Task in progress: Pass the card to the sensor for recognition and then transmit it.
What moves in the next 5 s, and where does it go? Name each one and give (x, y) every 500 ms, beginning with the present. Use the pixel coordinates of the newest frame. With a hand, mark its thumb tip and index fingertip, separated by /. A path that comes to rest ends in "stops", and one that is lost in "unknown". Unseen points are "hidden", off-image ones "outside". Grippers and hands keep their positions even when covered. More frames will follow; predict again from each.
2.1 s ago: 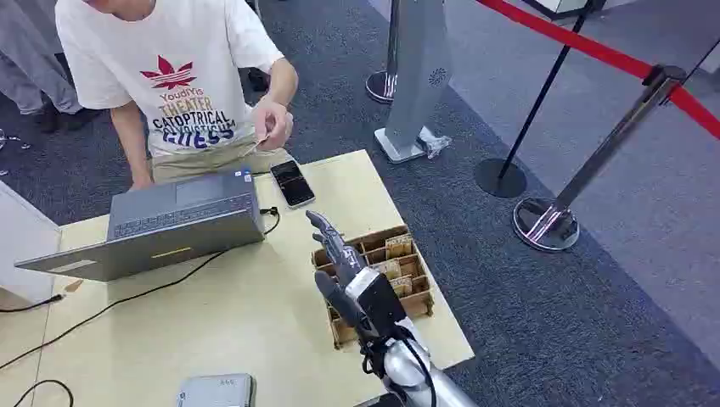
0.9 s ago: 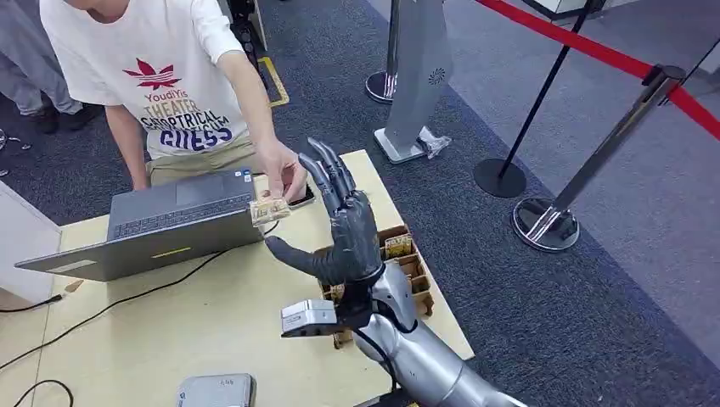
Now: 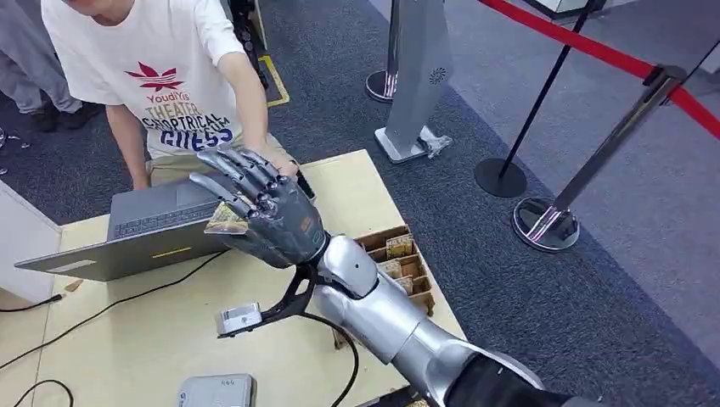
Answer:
yellow printed card: (231, 218) (227, 215) (223, 212) (219, 231) (208, 307) (209, 366) (229, 377) (231, 377) (214, 392) (205, 392) (213, 369)
robot hand: (221, 234)/(191, 177) (217, 227)/(204, 191) (213, 220)/(216, 206) (212, 226)/(206, 214) (197, 288)/(189, 281) (194, 350)/(186, 345) (215, 361)/(209, 358) (214, 360)/(210, 355) (200, 375)/(196, 371) (192, 378)/(188, 374) (200, 354)/(196, 349)
human hand on the left: (150, 195)/(142, 205) (150, 195)/(142, 205) (150, 195)/(142, 205) (150, 194)/(142, 204) (155, 182)/(147, 193) (158, 125)/(150, 131) (150, 22)/(137, 10) (156, 17)/(146, 3) (140, 103)/(152, 114) (163, 182)/(151, 193) (160, 184)/(150, 195)
human hand on the right: (248, 200)/(262, 203) (253, 195)/(268, 198) (258, 189)/(273, 193) (305, 175)/(318, 181) (340, 177)/(349, 182) (337, 175)/(346, 182) (333, 174)/(344, 182) (331, 172)/(344, 181) (328, 174)/(341, 181) (323, 174)/(334, 179) (322, 174)/(332, 177)

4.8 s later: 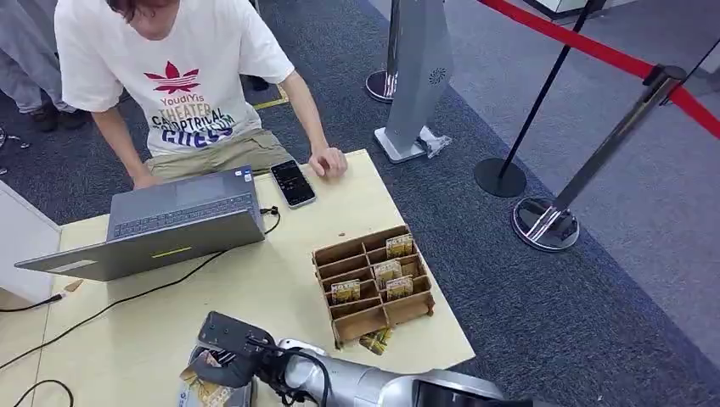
yellow printed card: (209, 379) (219, 360) (235, 366) (244, 357) (253, 349) (249, 336) (237, 322) (232, 279) (233, 218) (230, 183) (228, 169)
robot hand: (197, 364)/(192, 360) (206, 345)/(204, 339) (222, 351)/(220, 345) (235, 343)/(232, 336) (248, 335)/(245, 327) (246, 321)/(242, 313) (235, 303)/(229, 294) (232, 259)/(225, 248) (234, 197)/(227, 185) (231, 177)/(224, 166) (231, 175)/(224, 163)
human hand on the right: (322, 173)/(332, 177) (323, 174)/(333, 178) (322, 175)/(333, 179) (322, 176)/(332, 179) (322, 176)/(332, 179) (322, 177)/(332, 179) (324, 177)/(333, 179) (309, 171)/(321, 174) (285, 161)/(300, 167) (247, 163)/(246, 174) (217, 170)/(213, 183)

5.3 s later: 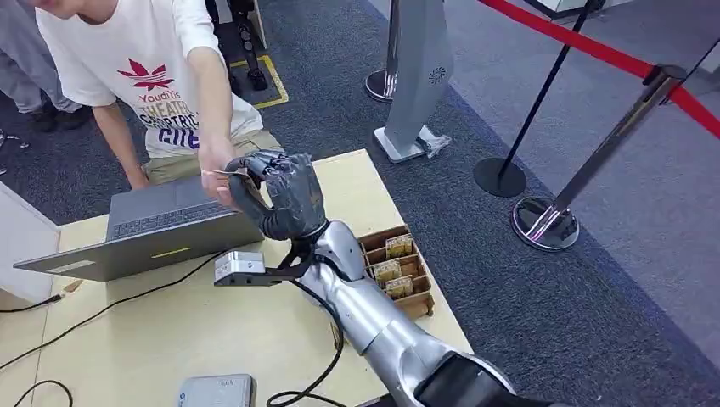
yellow printed card: (228, 173) (260, 182) (343, 170) (344, 177) (344, 184) stops
robot hand: (234, 180)/(227, 168) (229, 201)/(235, 144) (243, 218)/(271, 137) (299, 232)/(316, 177) (355, 247)/(360, 217) (388, 264)/(386, 245) (388, 287)/(382, 257) (382, 293)/(378, 264) (392, 293)/(389, 276) (398, 295)/(391, 266) (402, 287)/(395, 265)
human hand on the left: (150, 188)/(143, 198) (152, 187)/(144, 198) (154, 187)/(146, 197) (169, 180)/(163, 194) (184, 173)/(179, 191) (183, 173)/(177, 191) (158, 186)/(148, 196) stops
human hand on the right: (210, 174)/(218, 189) (245, 171)/(259, 181) (341, 156)/(351, 159) (339, 168)/(350, 168) (337, 179)/(348, 177) (336, 186)/(347, 182) stops

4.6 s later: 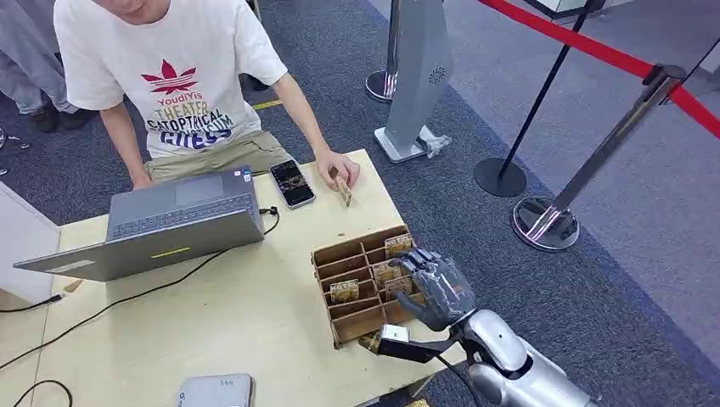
robot hand: (399, 296)/(390, 263) (402, 285)/(396, 265) (405, 282)/(402, 268) (407, 286)/(402, 262) (408, 288)/(404, 259) (412, 286)/(407, 272) (416, 286)/(409, 275) (413, 283)/(407, 273) (410, 278)/(404, 269) (405, 270)/(399, 263) (399, 271)/(389, 251)

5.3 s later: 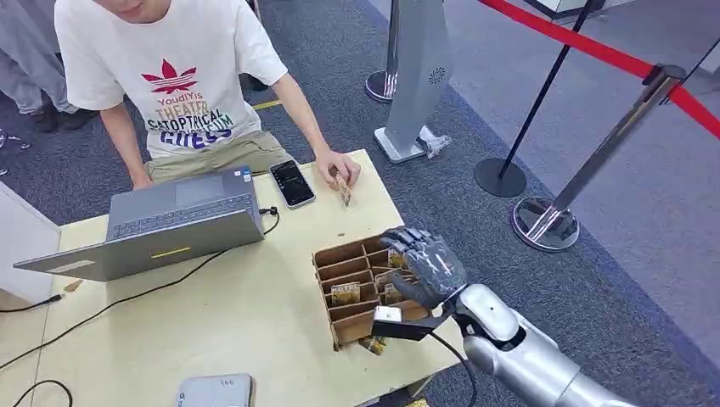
robot hand: (396, 280)/(380, 241) (385, 273)/(377, 247) (385, 270)/(376, 245) (393, 269)/(389, 248) (403, 273)/(395, 248) (403, 276)/(394, 250) (399, 281)/(390, 258) (398, 287)/(389, 254) (399, 286)/(388, 252) (399, 284)/(394, 254) (405, 281)/(401, 268)

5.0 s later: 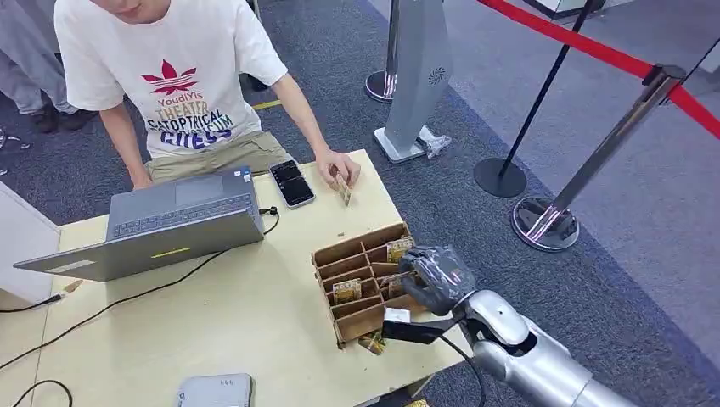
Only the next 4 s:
yellow hotel key card: (391, 280) (397, 279) (390, 266) (383, 254) (368, 233) (340, 199) (302, 187) (315, 187) (342, 189)
robot hand: (405, 281)/(401, 268) (407, 280)/(403, 269) (404, 265)/(399, 254) (400, 251)/(395, 239) (387, 229)/(381, 218) (359, 196)/(353, 186) (324, 182)/(316, 171) (309, 211)/(302, 176) (300, 251)/(294, 186)
human hand on the right: (334, 187)/(347, 181) (334, 187)/(347, 181) (335, 186)/(349, 181) (336, 186)/(351, 181) (330, 180)/(348, 181) (313, 166)/(336, 181) (292, 178)/(306, 182) (307, 182)/(317, 181) (331, 181)/(340, 179)

